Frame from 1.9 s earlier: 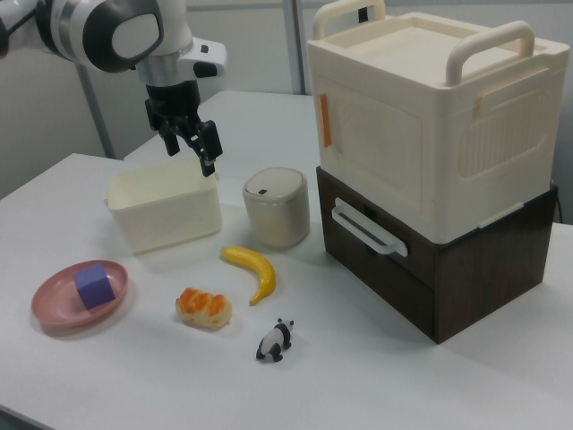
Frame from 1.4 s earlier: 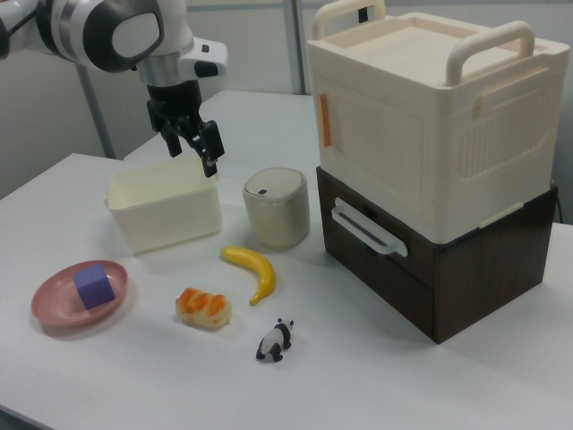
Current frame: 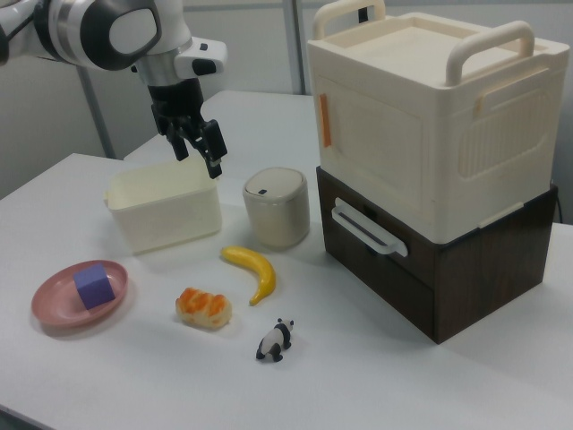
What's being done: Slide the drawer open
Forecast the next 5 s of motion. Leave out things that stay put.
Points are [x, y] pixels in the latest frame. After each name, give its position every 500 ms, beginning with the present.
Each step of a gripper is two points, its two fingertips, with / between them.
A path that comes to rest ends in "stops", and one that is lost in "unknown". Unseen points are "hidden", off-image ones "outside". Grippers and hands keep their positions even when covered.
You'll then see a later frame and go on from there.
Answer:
gripper: [216, 175]/[185, 160] [219, 178]/[188, 165] [267, 200]/[223, 201] [294, 216]/[244, 233] [337, 208]/[294, 234] [357, 219]/[318, 249] [365, 229]/[328, 259] [364, 231]/[327, 261] [363, 235]/[329, 265] [362, 233]/[327, 263] [357, 231]/[320, 259]

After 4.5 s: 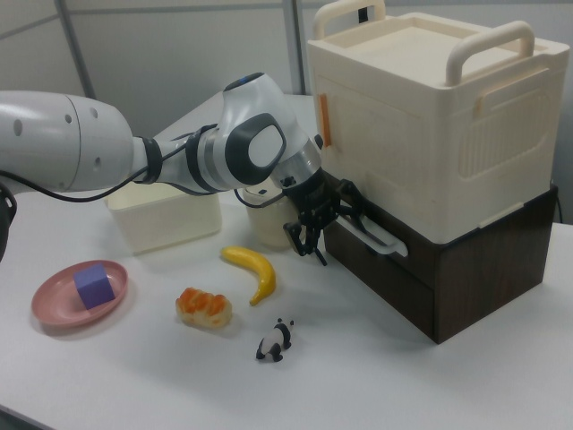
wooden drawer with white handle: [423, 216] [419, 217] [416, 219] [411, 221] [400, 221] [390, 222] [385, 223] [380, 226] [371, 231] [362, 234] [353, 238]
dark brown wooden cabinet: [437, 242] [437, 242] [437, 242] [436, 242] [431, 243] [426, 244] stops
large cream box with handles: [435, 121] [435, 121] [435, 121] [434, 121] [429, 122] [424, 123] stops
gripper: [362, 233]/[327, 263] [358, 231]/[320, 259] [345, 237]/[306, 261] [340, 238]/[300, 262] [328, 238]/[286, 260] [313, 239]/[270, 259] [312, 239]/[269, 259] [305, 241]/[262, 260] [295, 245]/[251, 263] [287, 248]/[242, 264] [273, 253]/[226, 265]

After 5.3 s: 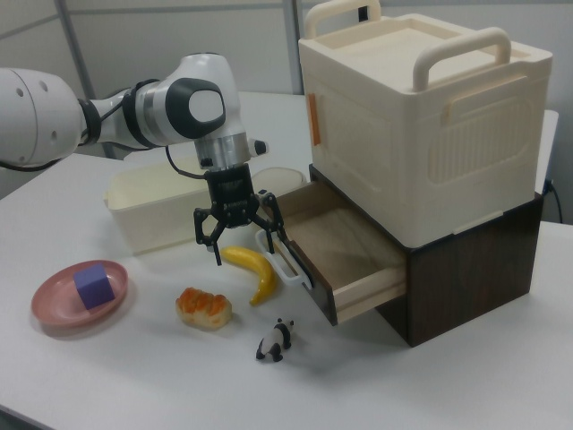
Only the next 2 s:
gripper: [270, 254]/[223, 265] [272, 243]/[223, 249] [261, 210]/[214, 208] [238, 176]/[203, 163] [228, 170]/[196, 157]

